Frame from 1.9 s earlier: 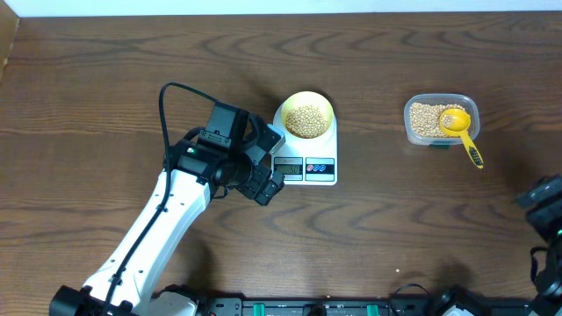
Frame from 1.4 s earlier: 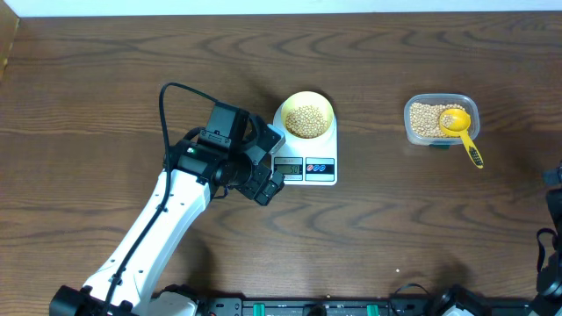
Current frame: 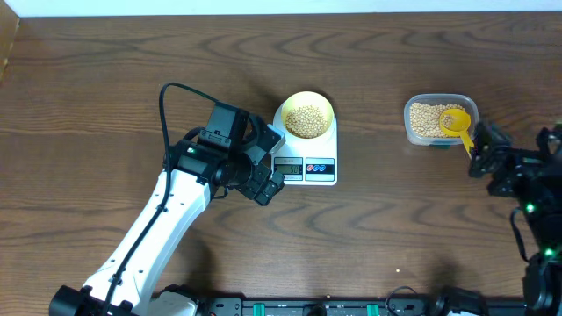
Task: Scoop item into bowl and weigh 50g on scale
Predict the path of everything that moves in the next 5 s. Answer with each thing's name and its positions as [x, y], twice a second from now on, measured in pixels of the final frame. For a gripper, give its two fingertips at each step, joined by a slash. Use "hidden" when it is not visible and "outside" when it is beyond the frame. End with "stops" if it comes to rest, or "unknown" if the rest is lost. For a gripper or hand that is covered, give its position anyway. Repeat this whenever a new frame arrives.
robot's right gripper: [480, 124]/[538, 133] [454, 126]/[512, 129] [443, 148]/[500, 148] [437, 160]/[493, 159] [436, 165]/[491, 165] [427, 171]/[480, 170] [422, 176]/[473, 175] stops

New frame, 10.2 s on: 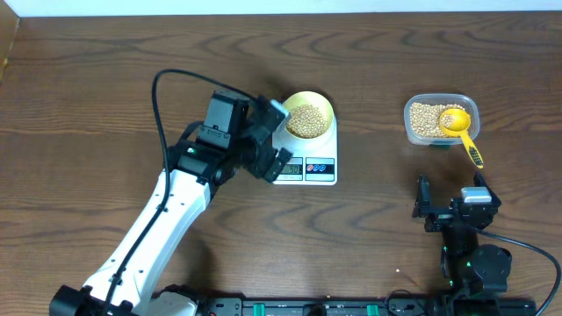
robot's left gripper: [259, 129]/[290, 155] [216, 90]/[258, 105] [180, 86]/[229, 95] [135, 122]/[185, 114] [126, 149]/[176, 140] [131, 165]/[178, 156] [134, 167]/[181, 159] [143, 176]/[186, 167] [155, 180]/[199, 176] [159, 178]/[204, 178] [163, 177]/[207, 177]

